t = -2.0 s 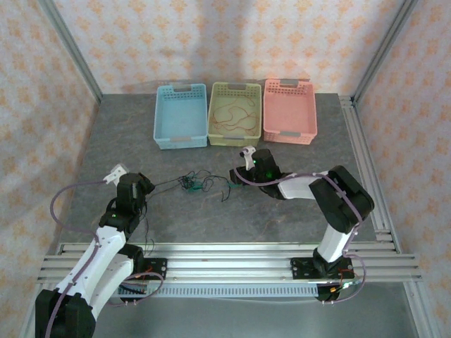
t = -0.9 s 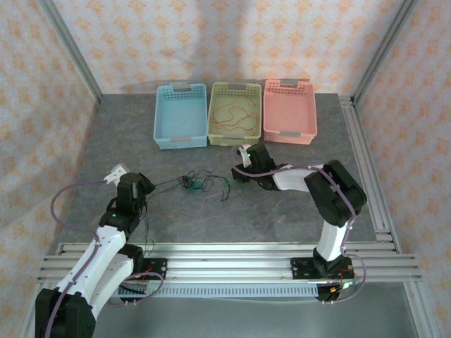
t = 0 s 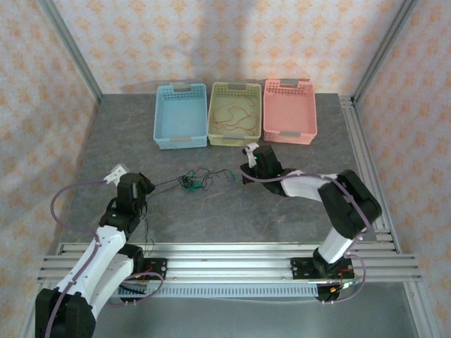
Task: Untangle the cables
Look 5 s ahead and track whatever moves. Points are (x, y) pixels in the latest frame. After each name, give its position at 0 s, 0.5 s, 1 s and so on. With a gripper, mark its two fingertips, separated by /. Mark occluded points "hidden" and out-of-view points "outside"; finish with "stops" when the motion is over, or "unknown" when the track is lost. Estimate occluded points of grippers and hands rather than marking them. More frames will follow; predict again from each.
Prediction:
short green cable: (233, 177) (279, 152) (295, 129) (283, 116) (276, 120) stops
long green cable: (192, 184) (192, 184) (192, 184) (192, 184) (192, 184) (192, 184) (192, 184) (192, 184) (199, 177) (208, 168) (200, 176)
thin black cable: (200, 179) (203, 180) (202, 183) (202, 183) (202, 183) (202, 183) (202, 183) (203, 183) (213, 175) (224, 167) (216, 176)
thin black cable: (163, 197) (163, 197) (163, 197) (163, 197) (163, 197) (163, 197) (163, 197) (163, 197) (169, 196) (174, 195) (170, 196)
thin black cable: (180, 180) (179, 180) (178, 181) (178, 181) (178, 181) (178, 181) (178, 181) (178, 181) (184, 176) (192, 171) (187, 175)
robot's left gripper: (141, 177)/(141, 176) (141, 176)/(141, 176) (141, 176)/(141, 176) (141, 176)/(141, 176) (141, 176)/(141, 176) (142, 176)/(142, 176) (142, 176)/(142, 176) (142, 176)/(142, 176) (142, 176)/(142, 176) (153, 172)/(154, 172) (139, 175)/(139, 175)
robot's right gripper: (243, 168)/(243, 167) (309, 147)/(309, 147) (310, 120)/(310, 120) (294, 104)/(303, 107) (245, 136)/(253, 135) (208, 178)/(214, 171) (213, 180)/(221, 172) (218, 177)/(221, 174) (231, 170)/(231, 170) (274, 151)/(274, 151) (316, 153)/(316, 153)

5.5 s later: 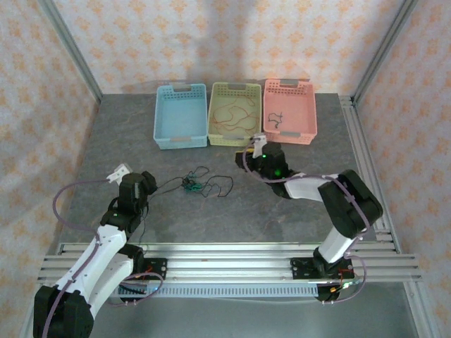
long green cable: (193, 184) (192, 184) (191, 184) (190, 184) (205, 166) (212, 162) (213, 161) (213, 161) (219, 157) (203, 162) (178, 172)
thin black cable: (209, 185) (207, 186) (205, 186) (203, 187) (216, 173) (222, 170) (223, 170) (223, 170) (220, 164) (212, 161) (214, 164)
thin black cable: (165, 197) (165, 197) (165, 197) (165, 197) (174, 192) (177, 190) (178, 190) (178, 190) (177, 186) (161, 184) (155, 186)
thin black cable: (183, 178) (180, 178) (178, 177) (176, 177) (194, 157) (199, 152) (199, 153) (199, 154) (190, 155) (159, 163) (139, 171)
robot's left gripper: (141, 179)/(146, 174) (135, 182)/(151, 168) (135, 182)/(151, 168) (135, 182)/(151, 168) (138, 181)/(154, 169) (157, 170)/(173, 161) (178, 168)/(195, 164) (186, 172)/(195, 171) (178, 166)/(178, 166) (136, 162)/(136, 162) (112, 163)/(112, 163)
robot's right gripper: (237, 153)/(244, 151) (208, 186)/(215, 177) (195, 196)/(200, 185) (197, 188)/(197, 188) (211, 173)/(211, 173) (220, 165)/(220, 165) (220, 165)/(220, 165) (221, 165)/(221, 165) (233, 162)/(233, 162) (263, 148)/(263, 148) (282, 149)/(282, 149)

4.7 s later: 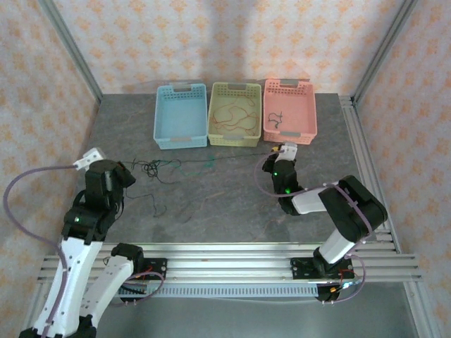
long green cable: (190, 166) (169, 176) (148, 185) (144, 189) (147, 192) (156, 194) (156, 194) (156, 194) (156, 194) (184, 184) (197, 180)
thin black cable: (208, 162) (217, 165) (227, 168) (231, 175) (234, 181) (240, 180) (242, 180) (245, 179) (247, 177) (278, 170) (294, 149)
thin black cable: (151, 183) (158, 188) (165, 192) (171, 196) (177, 197) (180, 192) (180, 192) (180, 192) (180, 192) (212, 174) (235, 162)
thin black cable: (142, 168) (137, 172) (131, 176) (133, 178) (139, 181) (152, 182) (155, 182) (155, 182) (155, 182) (173, 175) (182, 174)
robot's left gripper: (117, 166)/(117, 166) (103, 163)/(103, 163) (78, 159)/(78, 159) (74, 150)/(74, 150) (123, 153)/(123, 153) (144, 163)/(144, 163) (148, 171)/(148, 171) (147, 169)/(147, 169) (146, 170)/(146, 170) (145, 170)/(145, 170) (138, 171)/(138, 171)
robot's right gripper: (276, 148)/(276, 148) (293, 148)/(293, 148) (312, 153)/(312, 153) (317, 154)/(317, 155) (311, 153)/(311, 153) (295, 144)/(305, 149) (242, 142)/(252, 138) (244, 171)/(254, 163) (245, 175)/(249, 171) (280, 152)/(280, 152) (336, 154)/(336, 154)

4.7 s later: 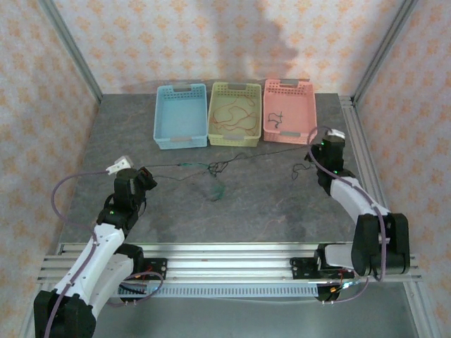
long green cable: (203, 178) (193, 180) (184, 183) (176, 184) stops
thin black cable: (300, 165) (291, 139) (282, 112) (264, 92) (209, 93) (188, 115) (188, 129) stops
thin black cable: (233, 162) (236, 161) (240, 161) (242, 161) (242, 161) (242, 161) (242, 161) (242, 161) (242, 162) (232, 146) (220, 109)
thin black cable: (185, 170) (180, 176) (175, 181) (171, 186) stops
robot's left gripper: (144, 170)/(144, 170) (133, 173)/(133, 173) (135, 175)/(135, 175) stops
robot's right gripper: (317, 148)/(317, 148) (344, 157)/(344, 157) (321, 127)/(321, 127) (257, 70)/(257, 70) (197, 65)/(197, 65) (182, 85)/(188, 86) (206, 124)/(217, 121) (239, 148)/(251, 147) (238, 161)/(246, 160) (246, 137)/(246, 137) (223, 99)/(223, 99)

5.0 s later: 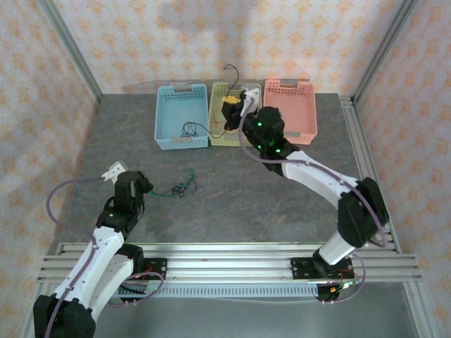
long green cable: (176, 184) (176, 184) (176, 184) (176, 184) (176, 184) (176, 184) (177, 186) (176, 181) (198, 162) (230, 153) (259, 154)
thin black cable: (220, 109) (195, 103) (180, 119) (178, 117) stops
thin black cable: (171, 186) (171, 186) (171, 186) (171, 186) (171, 186) (171, 186) (171, 185) (167, 184) (180, 170) (176, 170) (166, 177)
robot's left gripper: (138, 175)/(138, 175) (138, 174)/(138, 174) (137, 175)/(137, 175) (137, 174)/(137, 174) (138, 174)/(138, 174) (139, 174)/(139, 174) (138, 174)/(138, 174) (138, 174)/(139, 174) (135, 173)/(135, 173) (124, 181)/(124, 181) (125, 183)/(125, 183)
robot's right gripper: (224, 99)/(224, 99) (199, 90)/(199, 90) (181, 109)/(188, 106) (192, 124)/(202, 119) (198, 164)/(205, 157) (189, 167)/(195, 160) (186, 172)/(192, 166) (196, 170)/(196, 170) (232, 145)/(232, 145) (273, 138)/(273, 138) (290, 138)/(290, 138)

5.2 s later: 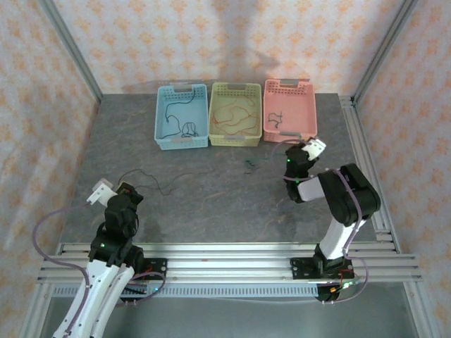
long green cable: (269, 155) (273, 145) (273, 145) (273, 145) (272, 145) (271, 145) (270, 145) (266, 144) (252, 146) (255, 142) (274, 131)
thin black cable: (162, 181) (161, 192) (163, 189) (161, 129) (178, 83) (185, 94) (182, 116) (178, 119) stops
robot's left gripper: (123, 183)/(123, 183) (123, 184)/(123, 184) (133, 174)/(133, 174) (147, 99)/(147, 99) (157, 45)/(157, 45) (169, 59)/(169, 59) (166, 109)/(182, 102) (167, 130)/(184, 124) (191, 156)/(206, 155) (181, 155)/(197, 153) (179, 155)/(195, 152)
robot's right gripper: (307, 141)/(307, 141) (314, 142)/(314, 142) (309, 142)/(309, 142) (305, 143)/(306, 143) (302, 141)/(302, 141) (301, 141)/(301, 142) (298, 141)/(298, 141) (286, 134)/(286, 134) (264, 127)/(264, 127) (263, 123)/(263, 123) (305, 88)/(305, 88)

